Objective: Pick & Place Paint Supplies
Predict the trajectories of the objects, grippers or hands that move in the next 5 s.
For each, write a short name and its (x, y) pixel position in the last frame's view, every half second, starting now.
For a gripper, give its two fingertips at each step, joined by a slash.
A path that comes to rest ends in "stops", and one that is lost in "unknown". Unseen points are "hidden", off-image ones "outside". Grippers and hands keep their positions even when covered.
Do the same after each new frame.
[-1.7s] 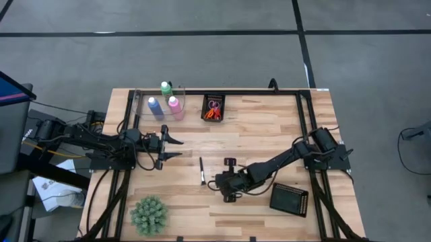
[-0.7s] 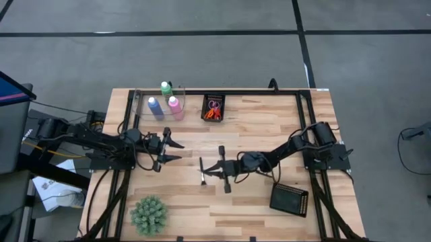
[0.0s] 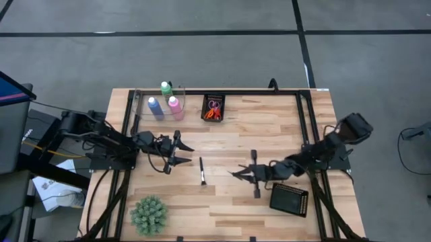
small black paintbrush with silver ferrule: (239, 175) (257, 181) (272, 186) hidden hidden (286, 202) stops
robot's right gripper: (233, 175)/(233, 175) (255, 181)/(255, 181) (272, 187)/(272, 187) (285, 198)/(285, 198) (284, 198)/(284, 197) (278, 197)/(281, 188) (266, 179)/(269, 169) (264, 177)/(266, 168) (259, 178)/(261, 170) (252, 177)/(254, 169) (235, 175)/(235, 167)

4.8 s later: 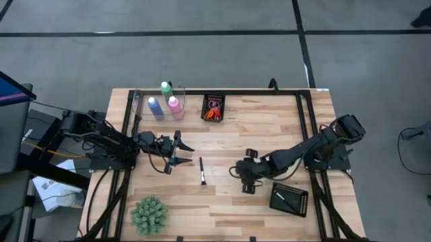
wide flat black paintbrush: (202, 171) (202, 171) (202, 171) (202, 172) (202, 172) (202, 172) (202, 172) (206, 166) (212, 162) (218, 159) (218, 160)
robot's left gripper: (195, 152)/(192, 161) (201, 162)/(198, 171) (201, 167)/(196, 174) (203, 169)/(197, 175) (198, 172)/(196, 173) (199, 173)/(198, 173) (202, 172)/(201, 173) (207, 165)/(207, 167) (215, 160)/(215, 161) (219, 159)/(219, 161) (219, 161)/(219, 162)
robot's right gripper: (239, 177)/(240, 169) (234, 178)/(235, 169) (239, 181)/(239, 173) (240, 181)/(240, 173) (240, 182)/(240, 174) (239, 184)/(239, 175) (227, 187)/(227, 178) (217, 169)/(218, 157) (216, 166)/(216, 155) (216, 162)/(216, 154) (216, 160)/(216, 159)

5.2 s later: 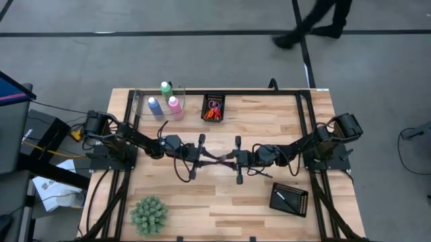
wide flat black paintbrush: (218, 160) (225, 169) (230, 177) hidden hidden hidden hidden (286, 203) stops
robot's left gripper: (219, 161)/(218, 164) (217, 159)/(215, 169) (205, 160)/(201, 169) (206, 163)/(203, 171) (207, 162)/(204, 171) (208, 162)/(205, 170) (209, 158)/(206, 167) (211, 157)/(208, 166) (212, 157)/(209, 167) (227, 159)/(225, 169) (238, 163)/(235, 171)
robot's right gripper: (216, 161)/(216, 160) (217, 165)/(217, 164) (228, 180)/(228, 179) (259, 186)/(260, 185) (277, 196)/(278, 195) (282, 199)/(283, 197) (274, 202)/(278, 191) (246, 194)/(248, 183) (243, 184)/(242, 174) (260, 173)/(259, 164) (260, 174)/(259, 164)

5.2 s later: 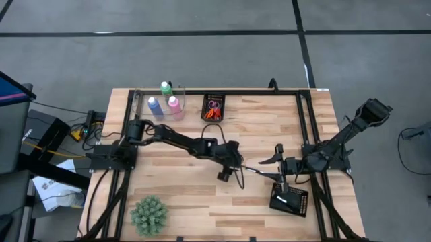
thin paintbrush with orange tip: (253, 169) (253, 169) (253, 169) (247, 166) (244, 161) stops
robot's left gripper: (240, 161)/(238, 170) (241, 164)/(238, 172) (241, 164)/(239, 170) (239, 164)/(239, 165) (231, 161)/(231, 161) (225, 162)/(225, 162) (226, 157)/(225, 163) (235, 160)/(232, 168) (204, 150)/(201, 159) (179, 153)/(178, 159) (180, 154)/(179, 159)
robot's right gripper: (260, 174)/(259, 165) (260, 174)/(259, 165) (260, 173)/(259, 164) (260, 172)/(259, 163) (260, 172)/(259, 163) (256, 168)/(256, 160) (256, 166)/(256, 158) (254, 162)/(256, 152) (241, 165)/(243, 153) (243, 166)/(245, 154) (246, 168)/(247, 156)

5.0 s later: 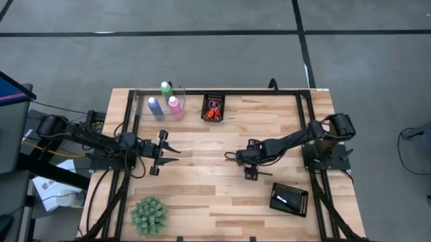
thin paintbrush with orange tip: (240, 161) (240, 161) (240, 165) (229, 168) (217, 171) (223, 176) (244, 184) (269, 191) (281, 201) hidden hidden
robot's left gripper: (180, 154)/(179, 159) (181, 154)/(179, 160) (181, 154)/(179, 160) (181, 154)/(179, 160) (181, 155)/(180, 160) (191, 155)/(188, 164) (196, 159)/(193, 169) stops
robot's right gripper: (246, 168)/(247, 156) (247, 169)/(248, 164) (248, 168)/(248, 168) (237, 169)/(237, 169) (216, 172)/(216, 172) (219, 177)/(219, 177) (245, 184)/(245, 184) (277, 193)/(277, 193) (296, 209)/(296, 209) (296, 205)/(296, 205) (294, 207)/(298, 201)

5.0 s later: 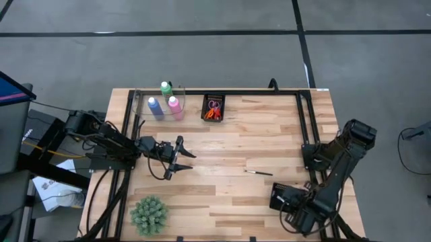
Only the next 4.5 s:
slim paintbrush with dark green handle: (259, 173) (259, 173) hidden hidden hidden hidden hidden (263, 190) hidden hidden
robot's right gripper: (294, 207)/(298, 201) (268, 186)/(271, 177) (255, 176)/(256, 167) (256, 178)/(257, 172) (254, 178)/(254, 178) (226, 186)/(226, 186) (229, 188)/(229, 188) (259, 189)/(259, 189) (278, 196)/(278, 196) (284, 200)/(284, 200)

